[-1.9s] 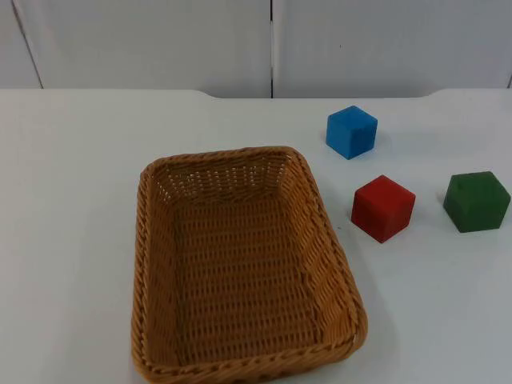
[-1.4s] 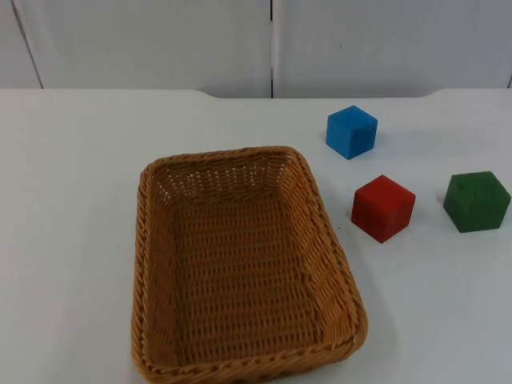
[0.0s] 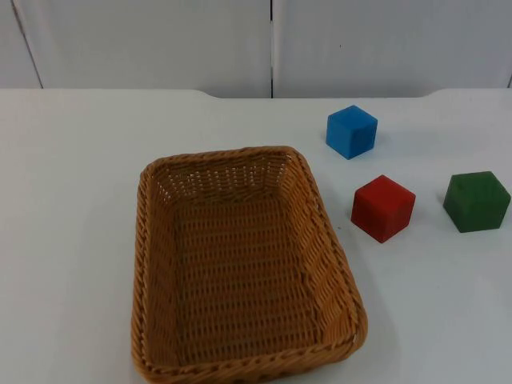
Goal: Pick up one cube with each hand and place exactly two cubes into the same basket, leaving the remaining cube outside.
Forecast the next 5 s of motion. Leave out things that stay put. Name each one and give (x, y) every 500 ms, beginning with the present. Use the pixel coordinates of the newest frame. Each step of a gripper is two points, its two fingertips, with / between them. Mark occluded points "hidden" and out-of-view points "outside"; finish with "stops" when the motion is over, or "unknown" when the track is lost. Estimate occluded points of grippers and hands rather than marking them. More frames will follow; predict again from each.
robot's left gripper: outside outside outside outside outside/(16, 4) (48, 14)/(116, 15) (157, 42)/(213, 53) (221, 57)/(269, 73) (270, 70)/(314, 85) (316, 96)/(357, 120) (327, 93)/(369, 118)
robot's right gripper: outside outside outside outside outside outside outside outside (509, 192)/outside (473, 203)/outside (472, 201)/outside

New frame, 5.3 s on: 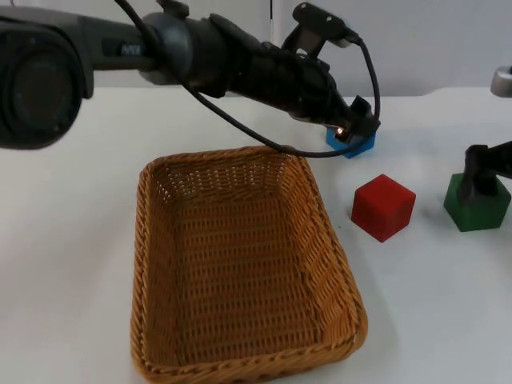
blue cube: (352, 131) (352, 131) (352, 131) (352, 131) (352, 131) (361, 134) (378, 94) (353, 58) (323, 56) (310, 62) (274, 73)
green cube: (477, 202) (477, 202) (477, 202) (477, 202) (477, 202) (484, 194) (502, 134) hidden hidden hidden hidden
robot's left gripper: (330, 99)/(371, 124) (330, 108)/(371, 132) (325, 114)/(366, 139) (324, 117)/(365, 141) (326, 121)/(364, 144) (339, 124)/(362, 138) (372, 86)/(394, 97) (327, 45)/(349, 50) (309, 60)/(332, 60) (290, 55)/(315, 54) (257, 62)/(285, 60)
robot's right gripper: (472, 199)/outside (470, 201)/outside (471, 216)/outside (471, 213)/outside (471, 213)/outside (482, 213)/outside (508, 150)/outside outside outside outside outside

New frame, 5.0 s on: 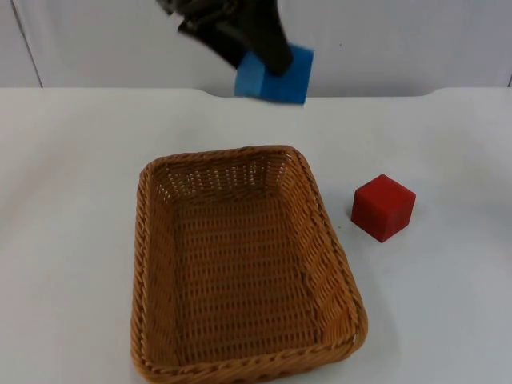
blue cube: (274, 73) (212, 149) (165, 205) (179, 219) (199, 236) (203, 267) (202, 288) stops
green cube: hidden (489, 19) (389, 35) (281, 70) (251, 116) (246, 166) (248, 196) (246, 205) (245, 210) stops
robot's left gripper: (257, 62)/(285, 60) (188, 137)/(219, 145) (138, 186)/(173, 198) (145, 211)/(183, 224) (179, 193)/(216, 212) (180, 256)/(213, 276) (177, 271)/(210, 292) (176, 271)/(211, 292) (165, 173)/(232, 208) outside/(190, 4) outside
robot's right gripper: outside outside (400, 47)/(439, 50) (258, 80)/(294, 78) (249, 130)/(283, 126) (243, 179)/(276, 175) (246, 209)/(277, 204) (234, 211)/(275, 204) (225, 50)/(273, 47) outside outside

